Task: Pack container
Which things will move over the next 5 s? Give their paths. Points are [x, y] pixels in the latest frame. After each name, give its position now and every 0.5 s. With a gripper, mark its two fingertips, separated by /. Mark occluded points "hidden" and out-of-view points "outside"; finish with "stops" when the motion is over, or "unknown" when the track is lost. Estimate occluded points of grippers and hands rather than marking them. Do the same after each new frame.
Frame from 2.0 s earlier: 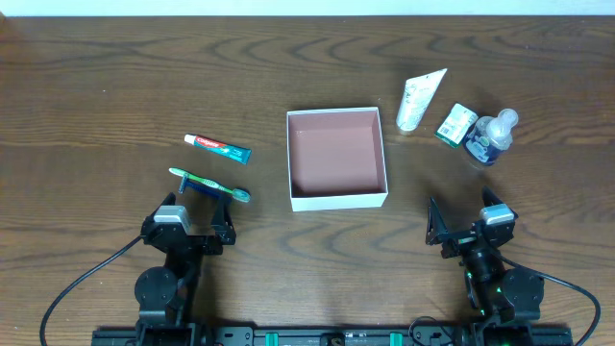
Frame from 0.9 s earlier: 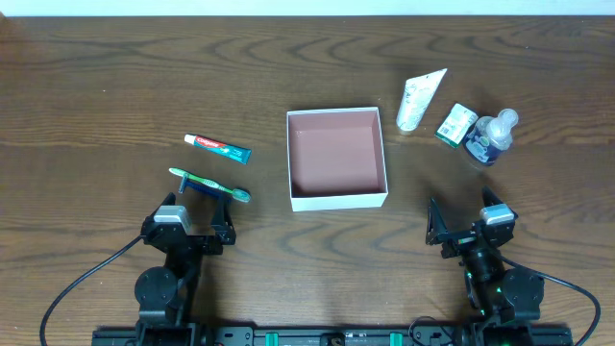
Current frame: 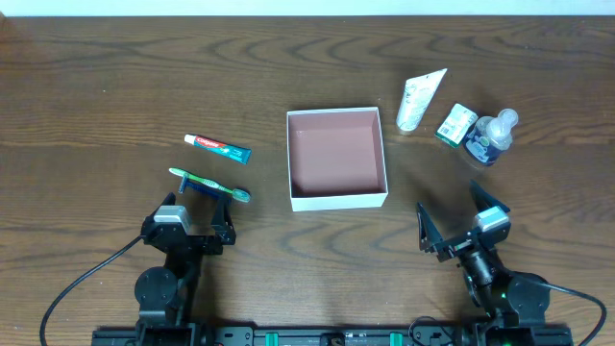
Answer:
robot's right gripper: [418, 204]/[466, 182] [412, 134]/[457, 109] [417, 93]/[458, 85] [424, 75]/[467, 76] [412, 62]/[454, 68] [403, 80]/[445, 88] [406, 69]/[445, 83] [407, 72]/[433, 84] [409, 82]/[427, 90] [409, 82]/[426, 88] [414, 72]/[420, 73]

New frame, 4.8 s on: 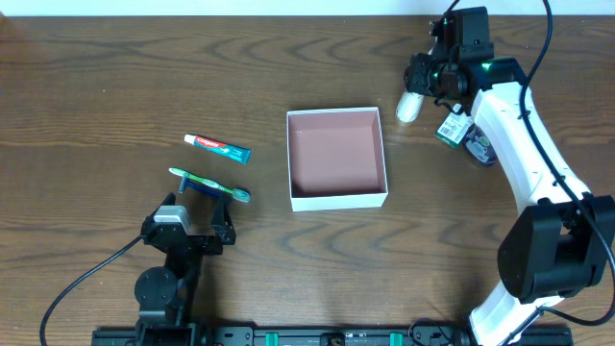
white lotion tube: [418, 88] [421, 99] [405, 92] [354, 112] [326, 129] [322, 125] [328, 120] [347, 114] [363, 110] [366, 116] [368, 117]
robot's right gripper: [406, 74]/[427, 78] [421, 75]/[421, 75] [438, 59]/[438, 59] [351, 102]/[351, 102] [319, 132]/[319, 132] [313, 112]/[313, 112] [322, 108]/[322, 108] [357, 98]/[357, 98] [362, 93]/[362, 93] [369, 98]/[370, 98] [358, 96]/[386, 94]

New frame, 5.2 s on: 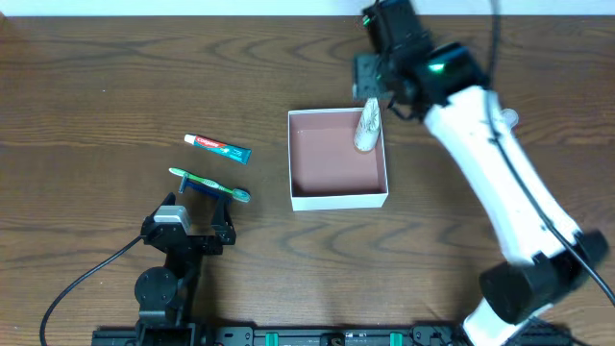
blue soap pump bottle: [490, 137] [490, 137] [490, 137] [490, 137] [490, 137] [489, 136] [479, 136] [441, 112] [398, 111] [354, 122] [321, 130]
robot's right gripper: [362, 71]/[396, 70] [512, 76]/[557, 93] [504, 112]/[540, 131] [494, 109]/[525, 123] [494, 111]/[518, 121] [495, 110]/[507, 115] [492, 106]/[504, 110] [481, 48]/[496, 48] [359, 75]/[366, 71] [301, 88]/[308, 85] [302, 89]/[309, 86]

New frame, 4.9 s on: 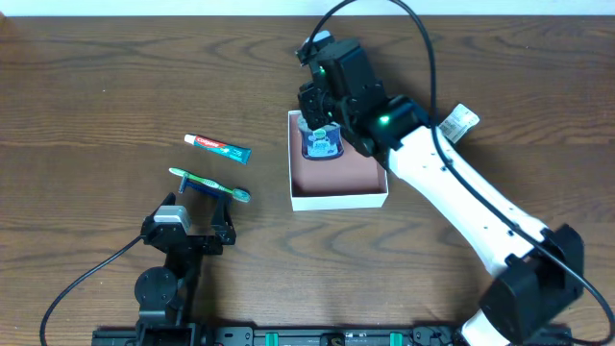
blue soap pump bottle: [321, 130] [321, 132] [319, 130] [312, 118] [308, 120] [307, 117] [307, 117] hidden [307, 117] stops
robot's right gripper: [304, 89]/[310, 86] [302, 93]/[309, 90] [301, 92]/[307, 89] [294, 80]/[300, 77] [289, 85]/[295, 82] [282, 87]/[299, 78] [282, 88]/[300, 79] [286, 97]/[290, 94] [276, 127]/[276, 127] [287, 134]/[287, 134] [293, 126]/[293, 126]

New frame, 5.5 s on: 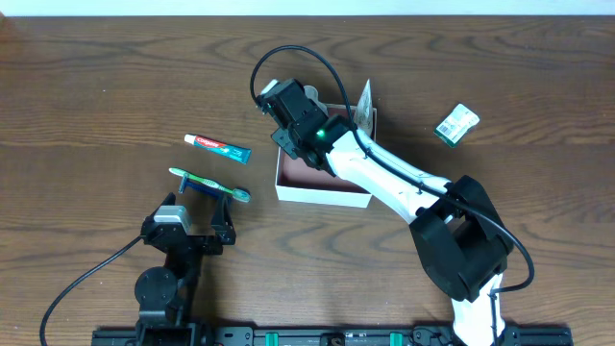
robot's right gripper: [292, 123]/[292, 123] [304, 155]/[304, 155] [325, 177]/[325, 177] [341, 191]/[341, 191] [354, 198]/[354, 198] [360, 204]/[360, 204] [351, 166]/[355, 163] [450, 102]/[478, 106] [440, 99]/[477, 117] [437, 114]/[470, 135] [441, 126]/[458, 137]

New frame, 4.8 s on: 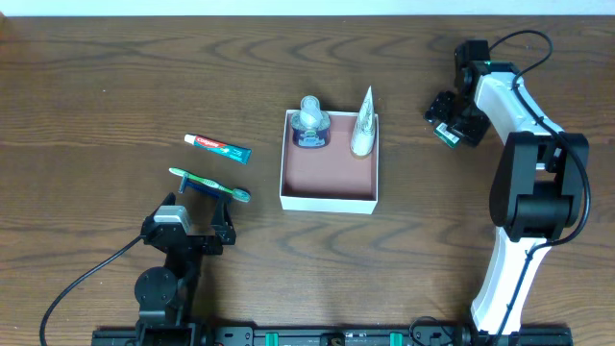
green and white soap packet: [456, 125] [431, 111] [387, 87] [379, 83] [379, 83] [378, 82] [374, 79] [369, 73] stops
robot's right gripper: [435, 122]/[464, 140] [453, 119]/[457, 121] [441, 125]/[453, 131] [380, 96]/[417, 92] [369, 54]/[408, 46] [365, 72]/[402, 67] [362, 77]/[398, 72] [361, 78]/[398, 75] [359, 63]/[394, 63] [361, 62]/[393, 64] [370, 66]/[391, 69]

